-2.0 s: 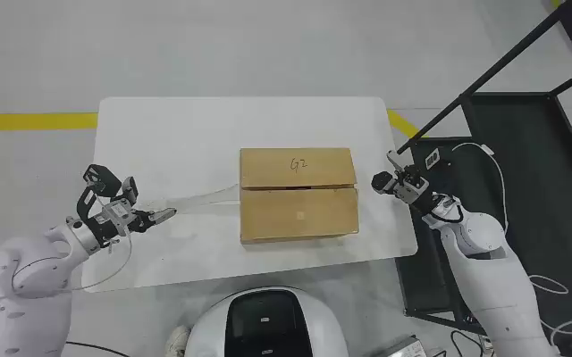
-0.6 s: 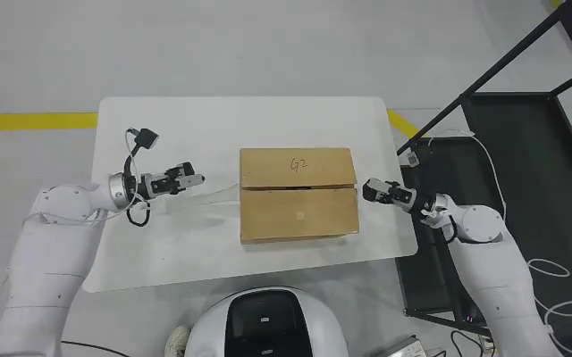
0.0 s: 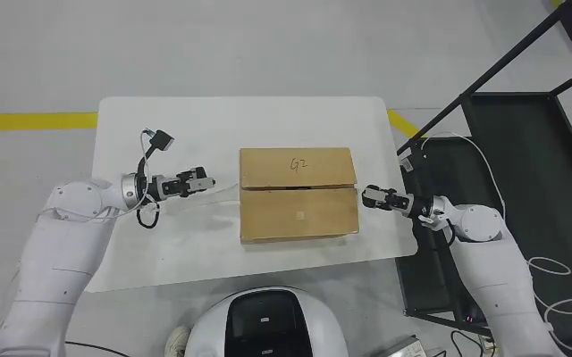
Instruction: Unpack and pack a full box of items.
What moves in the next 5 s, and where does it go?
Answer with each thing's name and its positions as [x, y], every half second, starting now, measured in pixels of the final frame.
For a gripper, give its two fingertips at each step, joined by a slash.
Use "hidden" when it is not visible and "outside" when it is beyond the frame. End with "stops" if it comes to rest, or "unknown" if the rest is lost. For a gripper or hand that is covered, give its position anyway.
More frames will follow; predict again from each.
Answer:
robot's left gripper: [211, 177]/[213, 183] [233, 171]/[225, 163] [237, 171]/[228, 162] [237, 171]/[228, 162] [237, 171]/[228, 162] [237, 171]/[228, 162] [243, 178]/[234, 168] [257, 194]/[252, 178] [258, 203]/[254, 188] [252, 185]/[241, 163] [255, 143]/[235, 116]
robot's right gripper: [366, 192]/[361, 193] [365, 200]/[360, 196] [355, 197]/[352, 198] [360, 202]/[347, 207] [351, 253]/[344, 240] [341, 296]/[340, 273] [335, 293]/[332, 267] [347, 278]/[337, 257] [357, 276]/[342, 258] [359, 272]/[344, 256] [362, 261]/[347, 249]

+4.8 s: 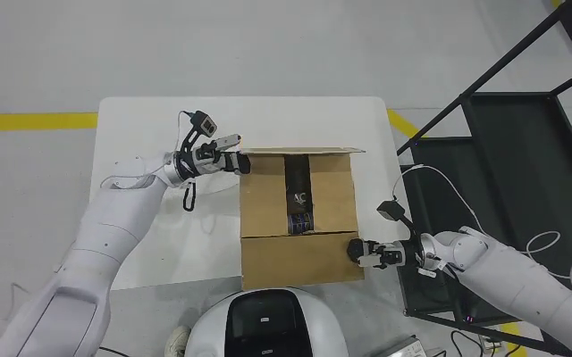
robot's left gripper: [253, 161]/[237, 137] [257, 127]/[236, 97] [249, 120]/[251, 93] [239, 134]/[261, 113] [222, 125]/[248, 112] [213, 121]/[226, 109] [222, 147]/[228, 136] [213, 160]/[216, 155] [207, 167]/[194, 161] stops
robot's right gripper: [362, 263]/[346, 250] [363, 259]/[348, 247] [364, 256]/[350, 245] [365, 254]/[351, 243] [359, 260]/[347, 248] [354, 285]/[341, 267] [332, 278]/[332, 262] [334, 237]/[330, 232] [296, 216]/[311, 220] [296, 216]/[311, 219] [274, 214]/[297, 215]

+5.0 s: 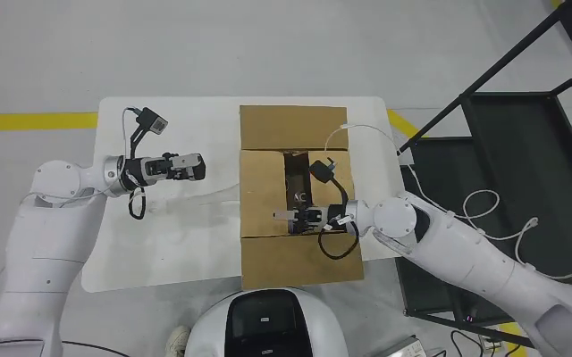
cardboard box: [299, 195] [294, 196] [292, 197] [289, 198] [286, 199] [283, 198] [281, 198] [276, 197] [269, 198] [262, 199] [257, 199]
metal pipe sleeve: hidden hidden hidden hidden [275, 189] [272, 189] [269, 189] [264, 189] [257, 190] [249, 190] [245, 190]
round metal flange: [300, 199] [298, 201] [297, 202] [296, 203] [295, 204] [293, 204] [291, 203] [287, 202] [280, 202] [273, 202] [269, 202]
spray can with red cap: [290, 224] [286, 226] hidden hidden hidden hidden hidden [276, 228] [270, 228] [264, 228] [260, 228]
robot's left gripper: [209, 165]/[197, 159] [206, 162]/[192, 156] [191, 150]/[171, 147] [184, 155]/[157, 152] [198, 175]/[185, 161] [203, 184]/[208, 172] [214, 188]/[223, 177] [189, 165]/[181, 156] [184, 163]/[173, 162] [257, 172]/[266, 166] [266, 174]/[284, 165]
robot's right gripper: [274, 214]/[297, 215] [257, 217]/[278, 222] [246, 213]/[254, 219] [181, 235]/[211, 229] [185, 236]/[213, 229] [295, 177]/[304, 185] [352, 161]/[353, 182] [325, 153]/[330, 175] [311, 150]/[317, 170] [346, 164]/[344, 181] [334, 193]/[331, 203]

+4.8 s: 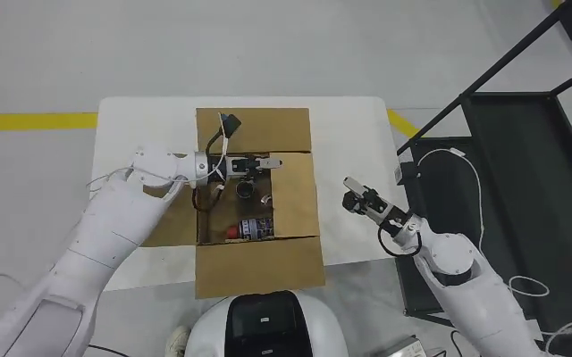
robot's left gripper: [262, 171]/[280, 162] [275, 173]/[294, 162] [296, 170]/[308, 161] [302, 178]/[313, 171] [275, 164]/[279, 162] [243, 175]/[248, 182] [184, 152]/[181, 158] [144, 152]/[134, 154] [146, 165]/[132, 163] [125, 167]/[95, 160] [122, 168]/[91, 158]
robot's right gripper: [347, 179]/[344, 193] [316, 223]/[315, 228] [295, 249]/[295, 254] [300, 230]/[296, 237] [326, 215]/[314, 220] [350, 190]/[345, 196] [327, 187]/[337, 199] [302, 184]/[317, 197] [294, 178]/[323, 173] [233, 200]/[277, 178] [232, 199]/[276, 177]

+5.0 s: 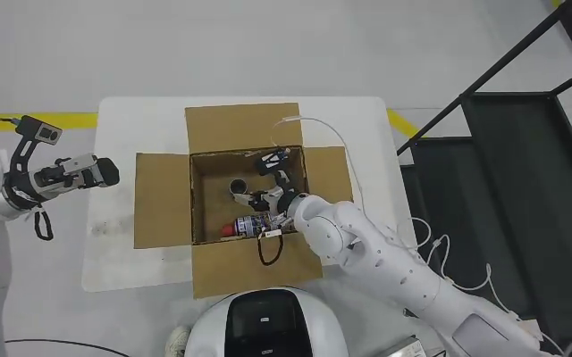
metal pipe sleeve: [238, 188] [238, 188] [238, 188] [238, 188] [247, 186] [292, 177] [338, 167] [361, 168] [367, 171] [364, 174] [362, 175]
robot's left gripper: [122, 168]/[91, 158] [111, 176]/[84, 163] stops
robot's right gripper: [232, 199]/[276, 177] [215, 203]/[258, 175] [211, 202]/[252, 177] [218, 194]/[246, 180] [224, 190]/[237, 184] [262, 185]/[277, 177] [330, 163]/[344, 160] [366, 156]/[379, 155] [363, 168]/[374, 168] [359, 167]/[370, 168] [350, 166]/[378, 169]

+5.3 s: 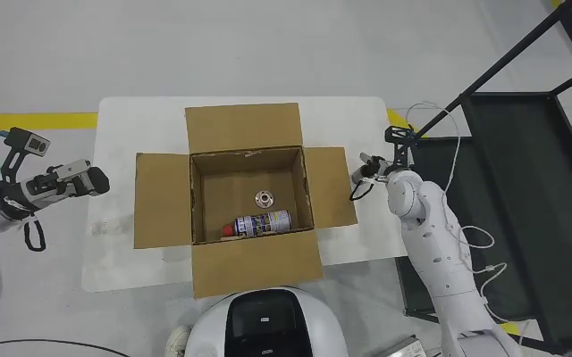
robot's right gripper: [357, 154]/[400, 161] [307, 165]/[357, 146] [245, 198]/[289, 168] [244, 198]/[289, 169] [244, 198]/[289, 169] [244, 198]/[289, 169] [244, 198]/[289, 169] [244, 198]/[289, 169] [232, 204]/[273, 174] [236, 205]/[276, 183] [244, 205]/[272, 192]

